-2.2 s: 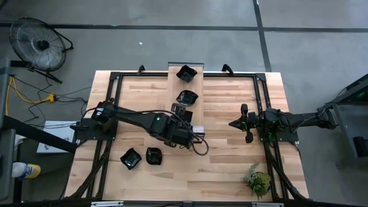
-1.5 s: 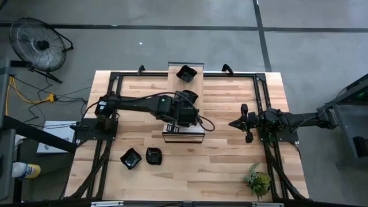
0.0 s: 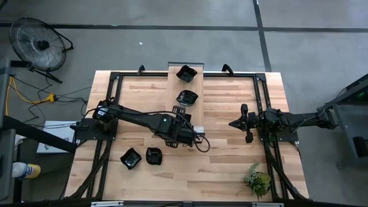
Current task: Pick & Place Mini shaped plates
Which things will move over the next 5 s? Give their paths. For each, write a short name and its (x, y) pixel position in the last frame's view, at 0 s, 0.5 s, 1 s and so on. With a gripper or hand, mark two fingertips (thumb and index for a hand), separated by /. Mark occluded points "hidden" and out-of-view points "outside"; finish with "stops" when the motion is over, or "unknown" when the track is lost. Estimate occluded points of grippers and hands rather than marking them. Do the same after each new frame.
robot's left gripper: (181, 122)/(181, 122) (181, 122)/(181, 122) (181, 121)/(181, 123) (181, 121)/(180, 127) (173, 118)/(171, 125) (160, 131)/(159, 138) (149, 154)/(146, 160) (153, 162)/(150, 168) (150, 157)/(149, 163) (142, 147)/(145, 152) (146, 147)/(149, 151)

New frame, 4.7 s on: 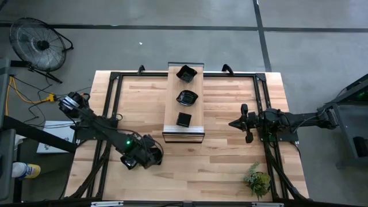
black oval mini plate: (154, 156) (154, 156) (154, 156) (154, 156) (154, 156) (154, 155) (154, 155) (153, 157) (152, 158) (152, 161) (166, 158)
robot's left gripper: (147, 148)/(149, 153) (146, 147)/(150, 152) (155, 160)/(153, 166) (157, 165)/(155, 171) (158, 163)/(156, 169) (159, 161)/(157, 167) (160, 160)/(158, 165) (158, 163)/(158, 163) (154, 166)/(154, 166) (147, 170)/(147, 170) (158, 166)/(158, 166)

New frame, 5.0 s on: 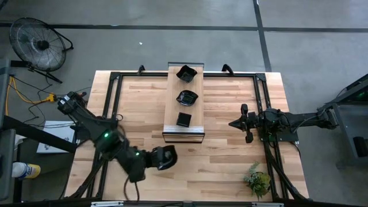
black oval mini plate: (166, 158) (180, 145) (185, 117) (184, 98) (185, 98) (185, 98) (185, 94) (186, 94) stops
human hand: outside outside outside outside outside (162, 206)/(156, 196) (163, 205)/(156, 191) (165, 205)/(157, 189) (167, 204)/(157, 187) (169, 205)/(165, 191) (171, 206)/(175, 196)
robot's left gripper: (158, 166)/(158, 166) (172, 153)/(172, 153) (179, 122)/(179, 122) (176, 103)/(176, 103) (175, 105)/(175, 105) (178, 103)/(178, 103) (178, 99)/(178, 99) (179, 98)/(179, 98) stops

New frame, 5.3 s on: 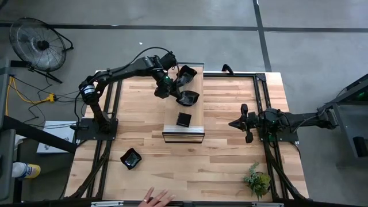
human hand: (170, 206)/(174, 195) (167, 206)/(171, 195) (155, 205)/(152, 192) (147, 206)/(145, 199) outside outside outside outside outside outside outside
robot's left gripper: (181, 97)/(179, 98) (181, 97)/(179, 97) (181, 96)/(179, 96) (181, 93)/(176, 96) (172, 93)/(167, 96) (152, 104)/(148, 108) (146, 109)/(143, 115) (139, 124)/(139, 131) (134, 147)/(136, 153) (127, 146)/(129, 151) (122, 149)/(126, 153)

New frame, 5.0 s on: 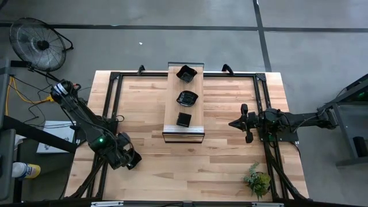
black flared square mini plate: (131, 159) (131, 159) (132, 160) (132, 161) (133, 162) (142, 157) (154, 133) (164, 100) (179, 77) (182, 67) (184, 61)
robot's left gripper: (122, 149)/(126, 153) (125, 154)/(128, 158) (124, 152)/(127, 156) (125, 153)/(126, 155) (127, 156)/(127, 156) (136, 153)/(136, 153) (148, 130)/(148, 130) (156, 98)/(156, 98) (170, 73)/(170, 73) (177, 70)/(177, 70) (178, 58)/(178, 58)

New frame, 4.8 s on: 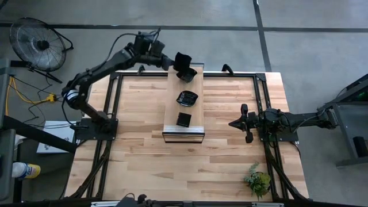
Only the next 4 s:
black flared square mini plate: (182, 62) (186, 62) (187, 67) (187, 70) (187, 71) stops
robot's left gripper: (177, 63)/(177, 63) (178, 62)/(178, 62) (178, 65)/(178, 65) (180, 68)/(180, 68) (181, 69)/(181, 69) stops

